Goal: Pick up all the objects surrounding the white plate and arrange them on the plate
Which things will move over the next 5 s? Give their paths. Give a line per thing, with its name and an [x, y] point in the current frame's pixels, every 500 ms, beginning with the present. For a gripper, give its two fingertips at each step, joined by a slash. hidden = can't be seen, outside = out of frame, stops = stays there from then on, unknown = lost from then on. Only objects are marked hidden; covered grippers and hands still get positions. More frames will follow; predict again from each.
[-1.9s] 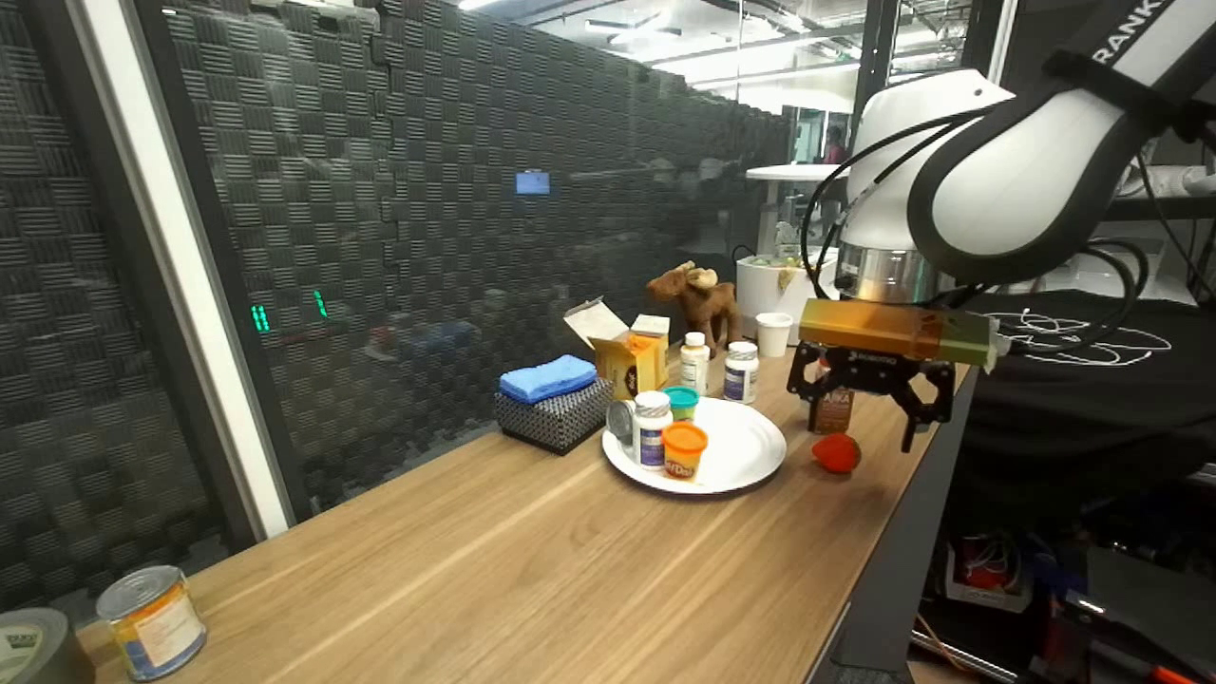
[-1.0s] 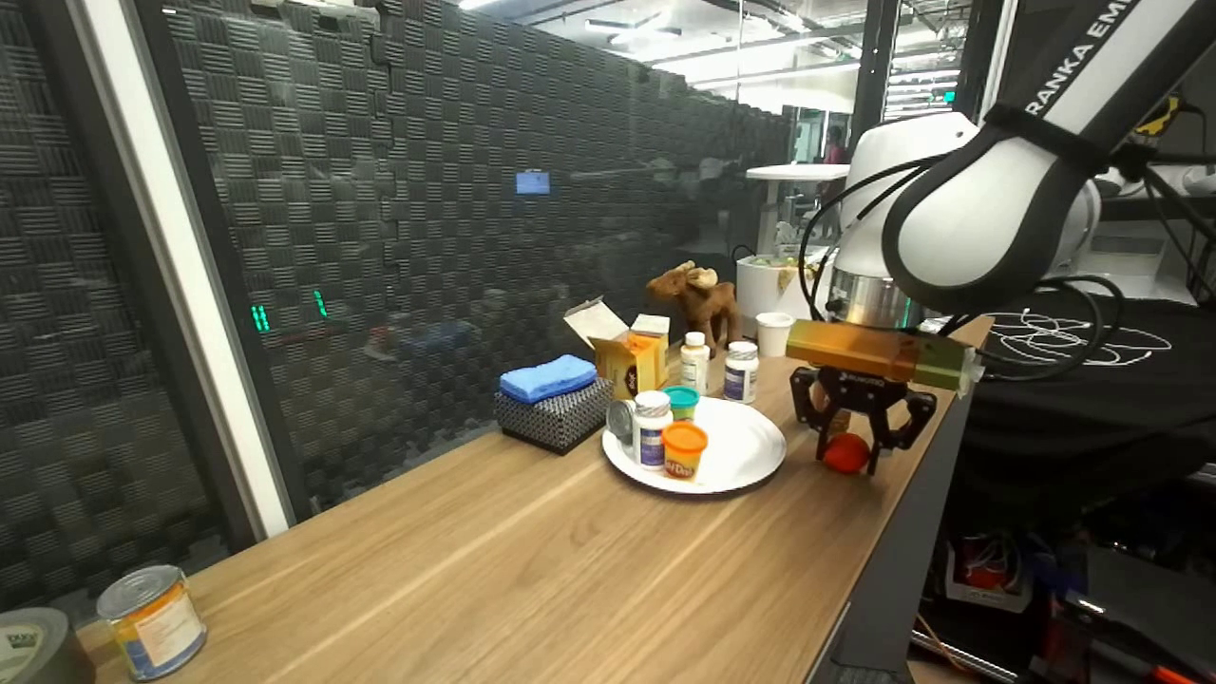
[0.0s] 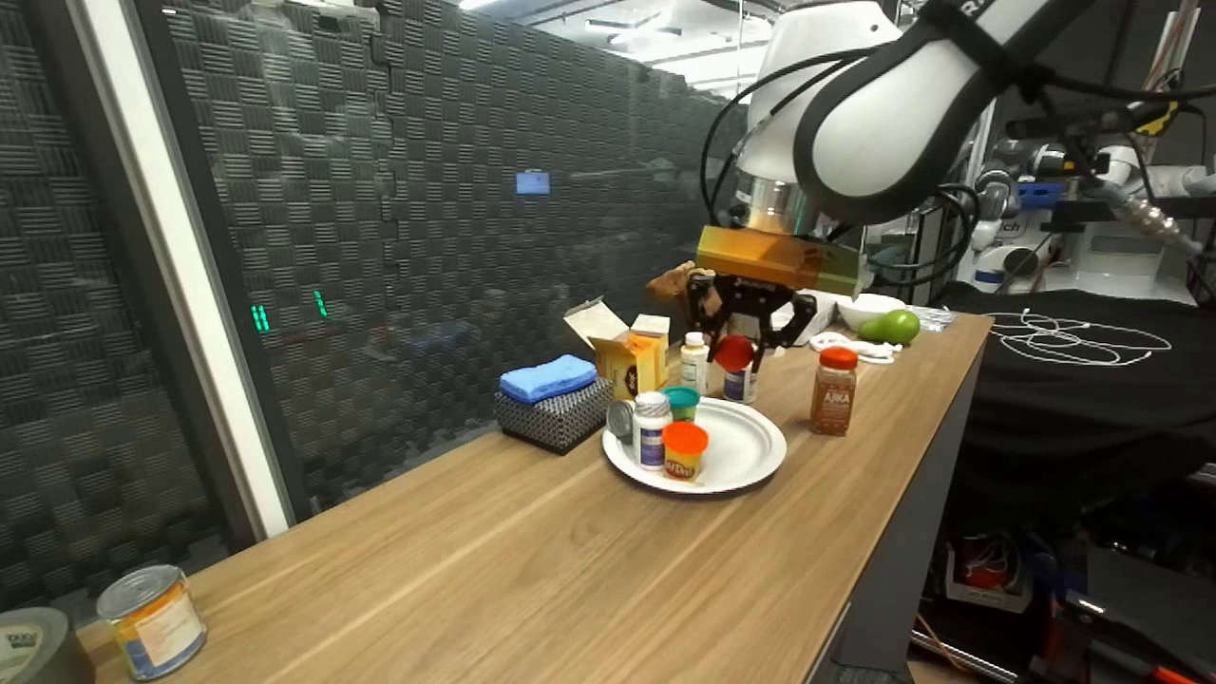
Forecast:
red toy strawberry: [733, 353] [701, 382] [707, 361] [705, 373] [728, 391] [744, 440] [699, 433] [726, 428] [734, 427] stops
gripper: [752, 369]/[713, 360] [718, 399]/[680, 392] [724, 376]/[687, 369] [722, 387]/[684, 379] [747, 408]/[709, 400] [770, 409]/[704, 397] [774, 382]/[703, 368] [857, 347]/[776, 337] [912, 351]/[824, 344] [925, 356]/[840, 349] [892, 343]/[815, 338]

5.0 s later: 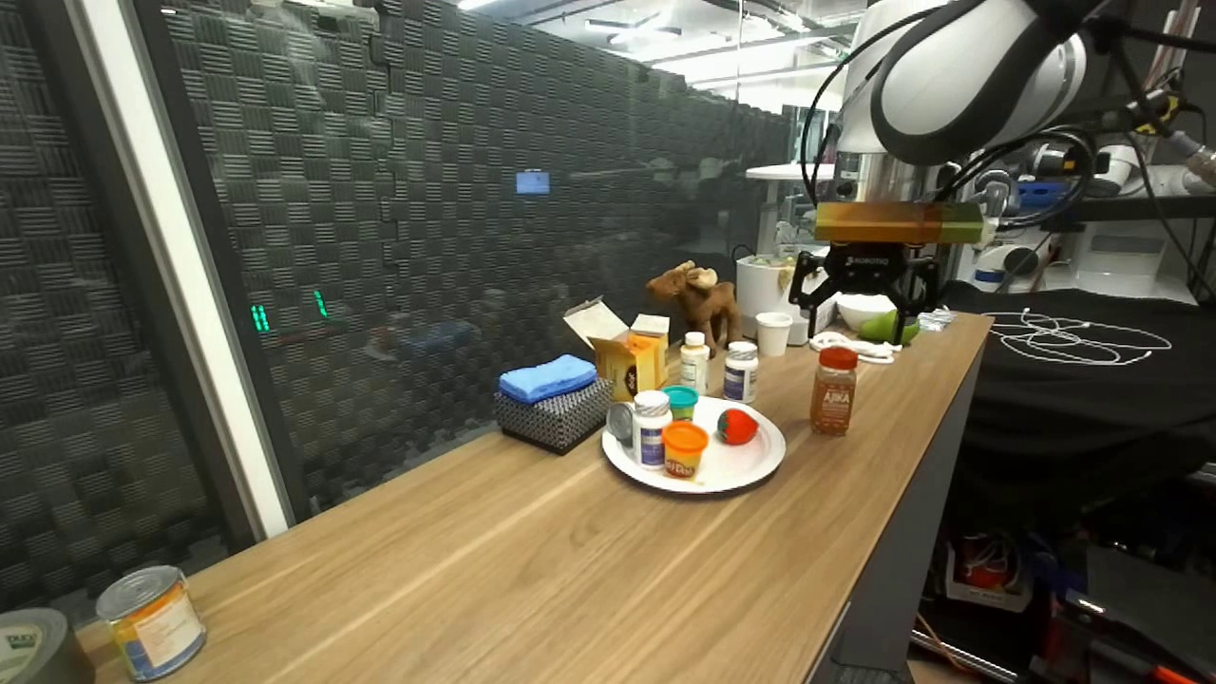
spice jar with red lid: [832, 391] [832, 391] [832, 391] [828, 378] [815, 354] [752, 321] [731, 363] [725, 389] [711, 404] [696, 395] [677, 401]
gripper: [892, 343]/[815, 338] [868, 358]/[795, 353] [861, 374]/[803, 371] [864, 380]/[824, 378] [840, 341]/[799, 343] [769, 298]/[725, 304] [753, 347]/[711, 355] [748, 373]/[708, 380] [733, 388]/[694, 393] [718, 382]/[680, 384] [699, 389]/[661, 389]

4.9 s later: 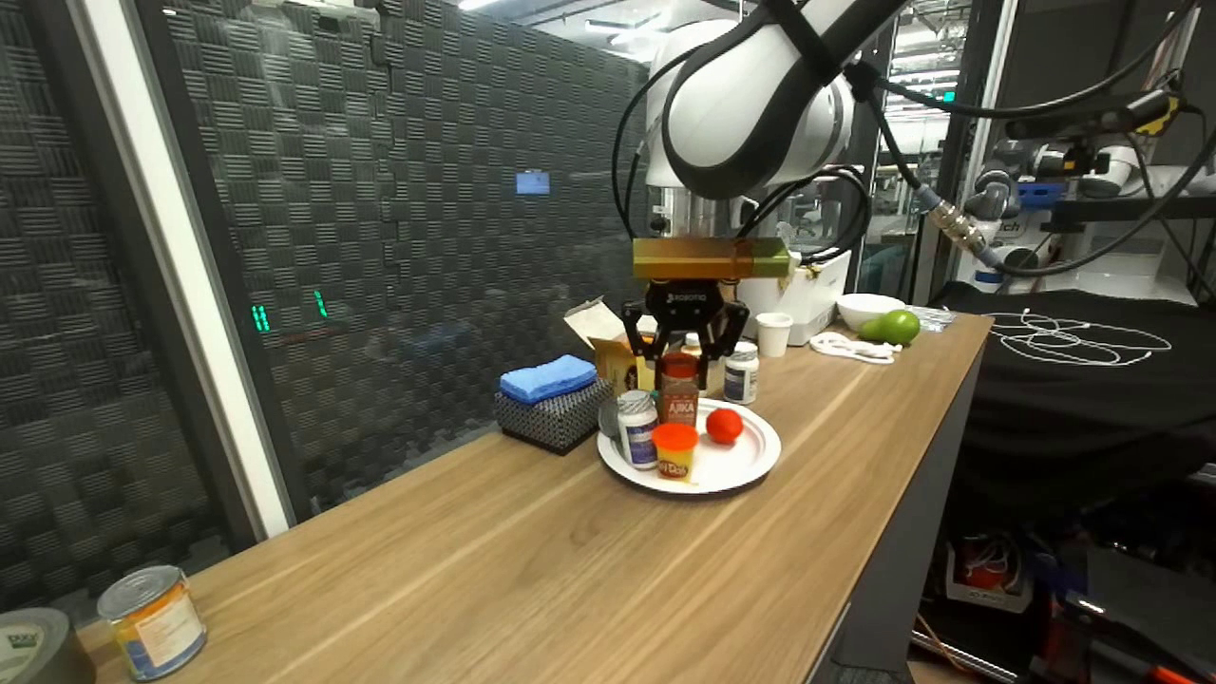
white pill bottle with dark label: [741, 372] [741, 372] [741, 372] [741, 372] [741, 372] [744, 372] [746, 372] [747, 372] [754, 372] [755, 381] [754, 394]
gripper: [700, 386]/[662, 387] [697, 401]/[658, 402] [711, 364]/[645, 366] [765, 321]/[697, 319] [796, 340]/[732, 338] [791, 358]/[729, 355] [778, 357]/[734, 354] [791, 354]/[728, 351] [786, 361]/[741, 358] [770, 363]/[740, 362] [776, 365]/[740, 368]

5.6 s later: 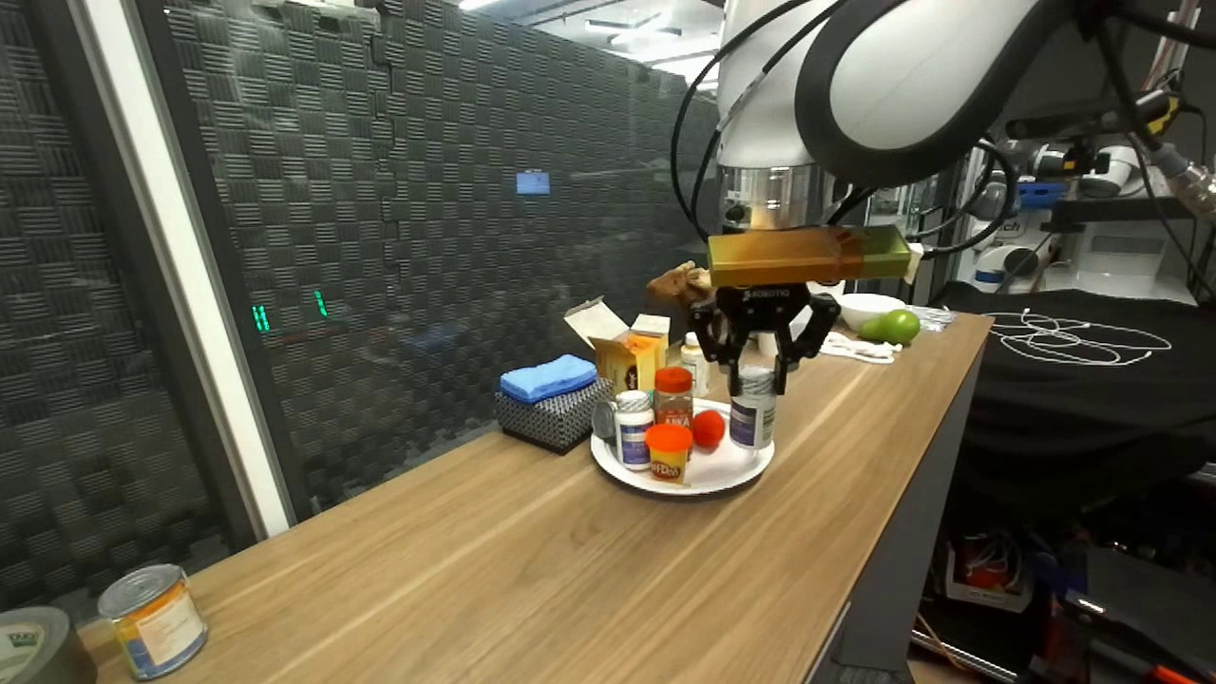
white pill bottle with dark label: [752, 408] [734, 421] [715, 434] [703, 443] stops
slim cream bottle with white cap: [693, 365] [693, 365] [693, 365] [693, 365] [693, 365] [693, 365] [693, 365] [693, 365] [692, 353] [725, 358] [762, 418]
gripper: [775, 390]/[736, 391] [742, 420]/[705, 420] [729, 417]/[675, 417] [759, 387]/[682, 383] [774, 345]/[705, 337] [745, 333]/[683, 329] [720, 339]/[673, 337] [706, 346]/[688, 345] [705, 332]/[685, 331] [739, 333]/[716, 333] [777, 389]/[750, 388]

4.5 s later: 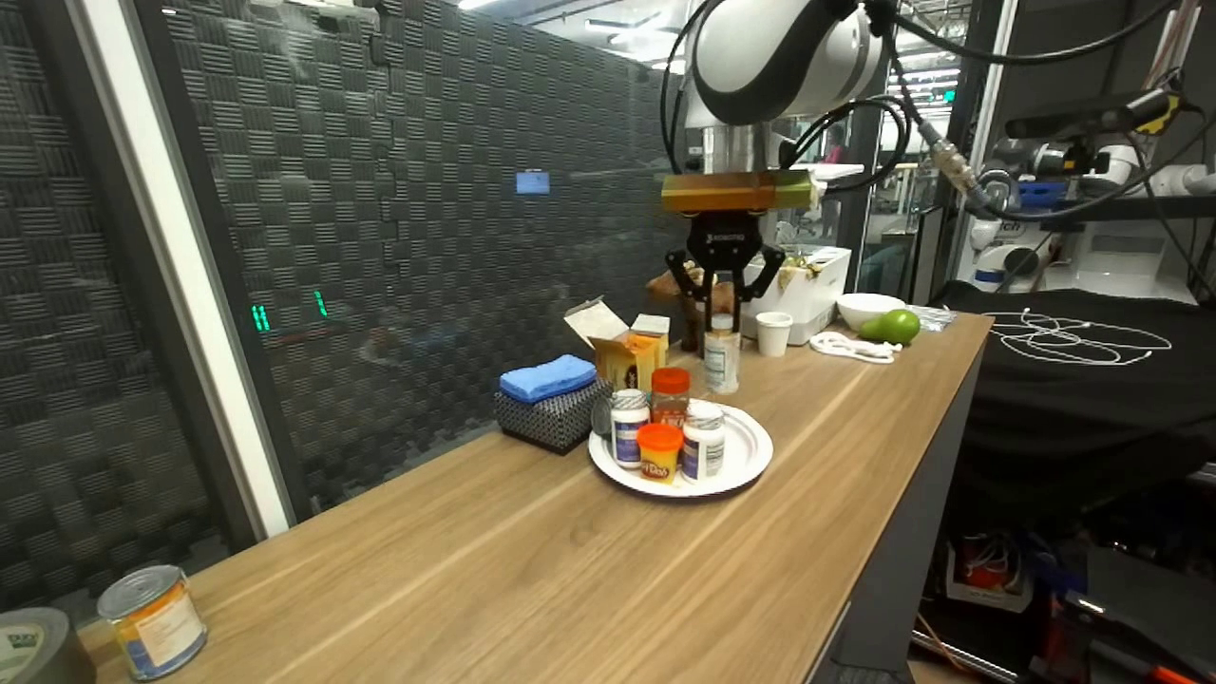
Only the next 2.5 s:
slim cream bottle with white cap: [722, 353] [759, 414] [751, 419] [746, 420] [734, 422] [722, 422]
gripper: [736, 330]/[713, 329] [776, 386]/[750, 385] [765, 393]/[739, 391] [764, 391]/[739, 389] [746, 396]/[721, 395] [739, 395]/[708, 395]

